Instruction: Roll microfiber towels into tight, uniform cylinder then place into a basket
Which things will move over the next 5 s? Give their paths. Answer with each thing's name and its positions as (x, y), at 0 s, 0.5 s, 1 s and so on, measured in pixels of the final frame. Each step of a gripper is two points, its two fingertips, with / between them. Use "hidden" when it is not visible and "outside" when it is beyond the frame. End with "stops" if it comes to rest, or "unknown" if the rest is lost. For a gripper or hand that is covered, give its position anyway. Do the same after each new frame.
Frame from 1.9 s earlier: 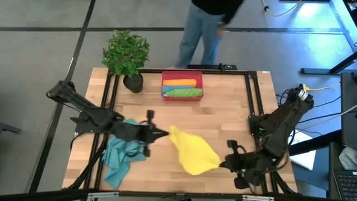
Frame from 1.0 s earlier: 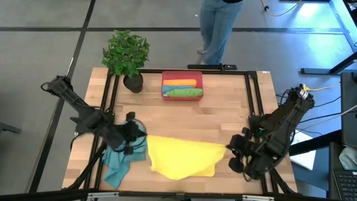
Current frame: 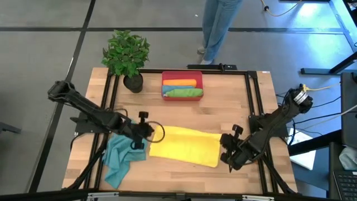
robot's left gripper: (154, 131)/(154, 131) (151, 140)/(151, 140) (152, 148)/(152, 148) (152, 151)/(151, 152) (155, 138)/(155, 141) (161, 127)/(160, 130) (162, 132)/(161, 134) (153, 130)/(152, 133) (151, 129)/(151, 132) (165, 149)/(164, 152) (158, 153)/(157, 156)
robot's right gripper: (222, 141)/(222, 141) (218, 159)/(218, 159) (218, 167)/(218, 167) (221, 171)/(220, 168) (217, 161)/(218, 156) (214, 155)/(215, 151) (208, 151)/(209, 149) (210, 150)/(210, 150) (210, 150)/(210, 150) (211, 145)/(211, 145) (215, 143)/(215, 143)

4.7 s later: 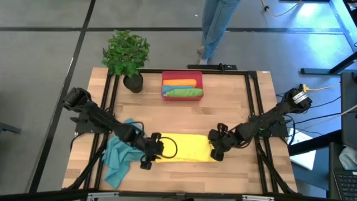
yellow microfiber towel: (189, 147) (193, 147) (193, 147) (193, 147) (194, 147) (194, 147) (194, 147) (195, 148) (197, 149) stops
robot's left gripper: (162, 155)/(161, 158) (159, 151)/(158, 154) (160, 146)/(159, 150) (159, 147)/(157, 152) (159, 150)/(157, 155) (160, 149)/(158, 153) (160, 149)/(158, 152) (160, 150)/(160, 151) (166, 156)/(166, 156) (167, 147)/(167, 147) (169, 165)/(169, 165)
robot's right gripper: (210, 143)/(210, 143) (215, 145)/(216, 142) (219, 147)/(221, 140) (224, 160)/(224, 154) (227, 166)/(226, 160) (227, 167)/(226, 161) (226, 165)/(225, 159) (227, 163)/(227, 162) (231, 150)/(231, 150) (237, 137)/(237, 137) (236, 146)/(236, 146)

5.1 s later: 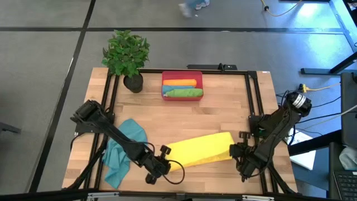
yellow microfiber towel: (199, 151) (198, 151) (197, 152) (197, 152) (197, 152) (197, 152) (197, 152) (197, 146) (193, 141) stops
robot's left gripper: (169, 168)/(169, 168) (168, 168)/(167, 170) (171, 156)/(169, 160) (181, 146)/(179, 150) (180, 126)/(181, 128) (179, 128)/(179, 128) (170, 137)/(170, 137) (168, 139)/(168, 139) (168, 141)/(168, 142) (171, 153)/(171, 153) (167, 163)/(167, 164)
robot's right gripper: (236, 148)/(236, 148) (232, 157)/(232, 153) (226, 156)/(227, 149) (222, 155)/(222, 150) (223, 160)/(223, 159) (225, 161)/(225, 161) (229, 163)/(229, 163) (228, 136)/(228, 135) (213, 117)/(213, 116) (218, 135)/(219, 135) (202, 161)/(202, 161)

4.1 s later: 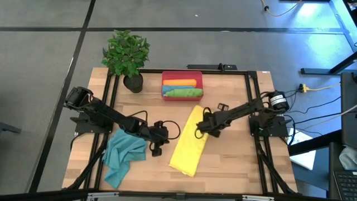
robot's left gripper: (169, 143)/(169, 143) (170, 155)/(170, 155) (168, 163)/(168, 165) (172, 162)/(170, 168) (170, 164)/(169, 168) (171, 166)/(171, 167) (172, 166)/(172, 166) (175, 135)/(175, 136) stops
robot's right gripper: (217, 118)/(217, 117) (213, 144)/(213, 144) (199, 159)/(199, 159) (185, 154)/(185, 154) (181, 152)/(181, 152) (179, 147)/(179, 147) (180, 149)/(180, 149) (180, 152)/(180, 151) (181, 159)/(180, 156) (188, 174)/(186, 171) (198, 174)/(193, 166)

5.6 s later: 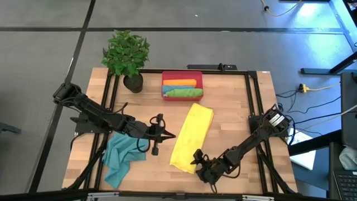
yellow microfiber towel: (192, 138) (192, 136) (192, 135) (192, 133) (195, 131) (195, 131) (195, 131) (196, 136) (198, 140) stops
robot's left gripper: (176, 137)/(176, 137) (175, 137)/(175, 137) (175, 139)/(175, 140) (173, 154)/(173, 154) (177, 153)/(175, 160) (185, 157)/(184, 162) (183, 159)/(183, 159) (180, 172)/(180, 172) (186, 147)/(186, 147) (190, 125)/(190, 125) (190, 121)/(190, 123)
robot's right gripper: (197, 172)/(191, 164) (193, 170)/(190, 164) (190, 163)/(189, 163) (193, 153)/(193, 153) (197, 144)/(197, 144) (196, 145)/(196, 144) (197, 145)/(197, 145) (204, 178)/(204, 178) (206, 154)/(206, 154) (211, 136)/(211, 136) (211, 134)/(213, 133)

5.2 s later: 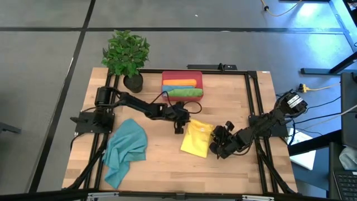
robot's left gripper: (191, 118)/(190, 121) (197, 115)/(197, 119) (190, 119)/(190, 124) (189, 141)/(187, 146) (188, 145)/(187, 149) (188, 148)/(187, 152) (188, 148)/(187, 153) (188, 150)/(187, 154) stops
robot's right gripper: (211, 135)/(213, 132) (212, 136)/(214, 132) (202, 139)/(203, 137) (190, 131)/(190, 131) (192, 121)/(192, 121) (190, 119)/(190, 119) (189, 125)/(189, 125) (189, 120)/(189, 120) (191, 128)/(191, 128) (190, 120)/(190, 120) (190, 118)/(190, 118)

